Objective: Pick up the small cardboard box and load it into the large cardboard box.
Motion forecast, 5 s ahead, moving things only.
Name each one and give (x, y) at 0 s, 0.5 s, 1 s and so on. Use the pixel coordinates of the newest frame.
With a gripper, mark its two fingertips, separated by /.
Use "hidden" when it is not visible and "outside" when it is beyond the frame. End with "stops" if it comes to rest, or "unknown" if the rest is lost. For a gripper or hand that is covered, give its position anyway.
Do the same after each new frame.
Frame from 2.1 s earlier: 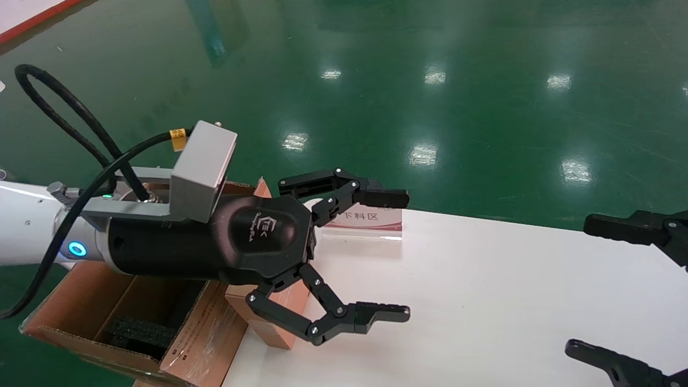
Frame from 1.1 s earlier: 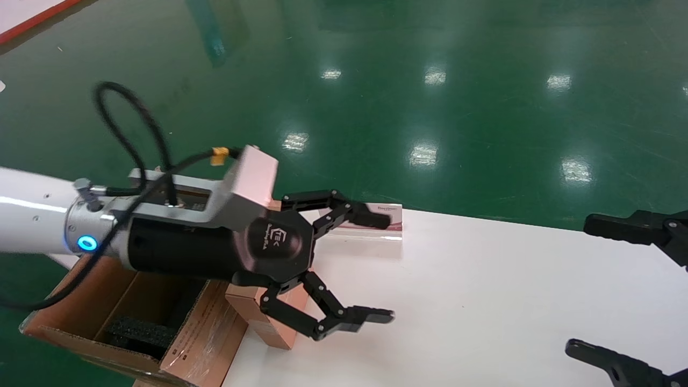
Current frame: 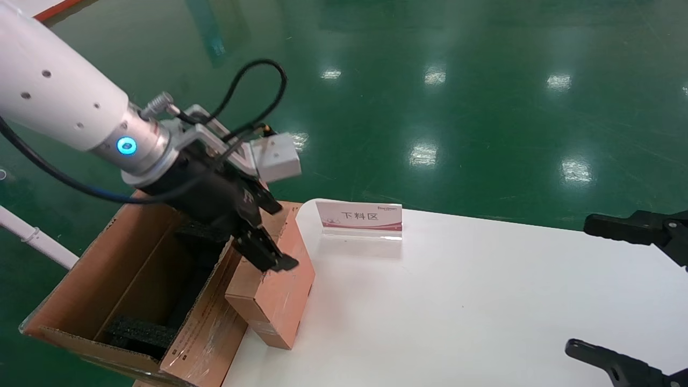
small cardboard box: (272, 277) (272, 277) (272, 277) (271, 277) (270, 277) (270, 277) (270, 277) (269, 276) (269, 273) (278, 217) (210, 151)
robot's left gripper: (304, 268)/(297, 220) (279, 270)/(268, 225) (274, 285)/(262, 241) (275, 288)/(262, 245) (279, 286)/(266, 245) (281, 284)/(268, 243) (281, 284)/(269, 244) (281, 281)/(271, 250) (279, 273)/(275, 259) (289, 220)/(287, 216) (224, 94)/(222, 92)

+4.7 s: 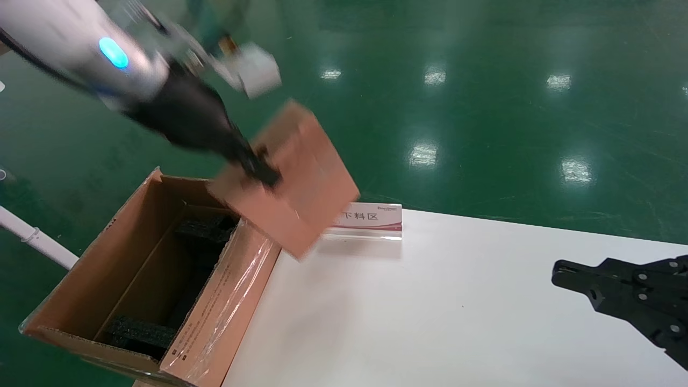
small cardboard box: (285, 180) (160, 133) (112, 143) (115, 191) (118, 240) (113, 252) (106, 256) (115, 252) (121, 251) (126, 256) (129, 260)
robot's left gripper: (279, 165)/(277, 163) (176, 88)/(174, 86) (110, 159)/(109, 157) (118, 198)/(116, 197) (128, 229)/(126, 228) (122, 245)/(120, 244) (117, 242)/(115, 240) (121, 236)/(119, 235) (127, 234)/(125, 233) (131, 238)/(129, 237) (133, 246)/(131, 244)

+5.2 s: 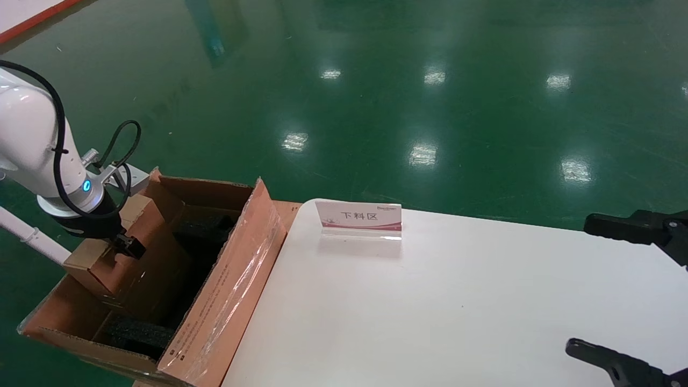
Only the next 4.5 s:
small cardboard box: (130, 261) (128, 263) (132, 267) (164, 293) (176, 303) stops
robot's left gripper: (133, 248)/(132, 247) (133, 250)/(131, 249) (137, 252)/(128, 246) (144, 254)/(121, 240) (192, 223)/(163, 200) (260, 189)/(233, 161) (295, 196)/(272, 163) (356, 235)/(340, 191) (407, 275)/(397, 215) (430, 309)/(427, 222)

